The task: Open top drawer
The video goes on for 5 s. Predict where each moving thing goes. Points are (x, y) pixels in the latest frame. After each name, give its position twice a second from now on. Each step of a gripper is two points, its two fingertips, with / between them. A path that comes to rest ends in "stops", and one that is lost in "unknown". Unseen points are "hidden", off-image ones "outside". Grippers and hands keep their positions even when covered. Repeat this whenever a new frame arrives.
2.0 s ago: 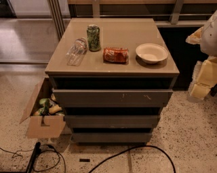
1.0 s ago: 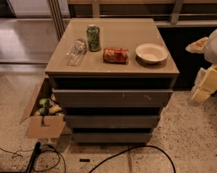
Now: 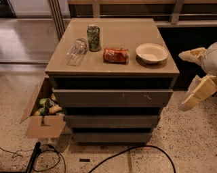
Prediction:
robot gripper: (179, 55)/(180, 108) (166, 61)/(169, 112) (159, 66)/(161, 114) (155, 71)/(154, 120) (150, 79)/(145, 128) (150, 85)/(142, 130) (150, 87)/(140, 129) (146, 89)/(136, 129) (142, 92)/(132, 130) (142, 90)/(132, 128) (142, 88)/(131, 127)

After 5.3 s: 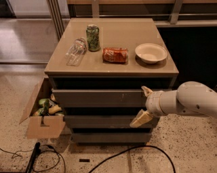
robot gripper: (142, 87)/(131, 126) (145, 85)/(133, 126) (147, 84)/(135, 126) (148, 83)/(136, 124) (148, 82)/(137, 121) (150, 81)/(138, 119) (149, 81)/(138, 117) (146, 81)/(135, 116) (145, 80)/(134, 114) (144, 82)/(134, 111) (140, 85)/(134, 103)

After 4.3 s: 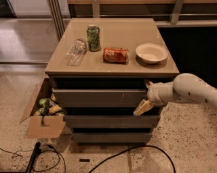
gray drawer: (113, 94) (113, 94) (113, 95) (113, 96) (113, 96) (113, 96) (113, 96) (113, 96) (113, 97) (113, 98) (113, 99)
robot gripper: (145, 80)/(134, 114) (142, 84)/(134, 106) (139, 88)/(134, 101) (138, 91)/(135, 99) (138, 91)/(135, 99) (138, 91)/(135, 100) (139, 88)/(134, 102) (139, 86)/(133, 103) (138, 91)/(135, 102) (138, 95)/(136, 104) (138, 95)/(135, 106)

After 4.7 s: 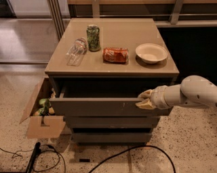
gray drawer: (113, 99) (113, 99) (113, 99) (113, 98) (113, 99) (113, 103) (113, 103) (113, 103) (113, 103) (113, 103) (113, 106)
robot gripper: (138, 97)/(136, 104) (139, 94)/(135, 106) (139, 91)/(134, 108) (139, 91)/(135, 108) (139, 95)/(138, 104) (139, 105)/(138, 112) (139, 104)/(138, 112) (139, 104)/(138, 112) (140, 100)/(137, 114) (142, 100)/(140, 116) (145, 110)/(143, 118)

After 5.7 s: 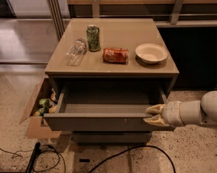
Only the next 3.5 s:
robot gripper: (145, 111)/(144, 119) (145, 111)/(144, 119) (147, 105)/(144, 126) (149, 104)/(145, 133) (149, 121)/(147, 134) (149, 132)/(149, 135) (149, 133)/(150, 136) (150, 126)/(152, 146)

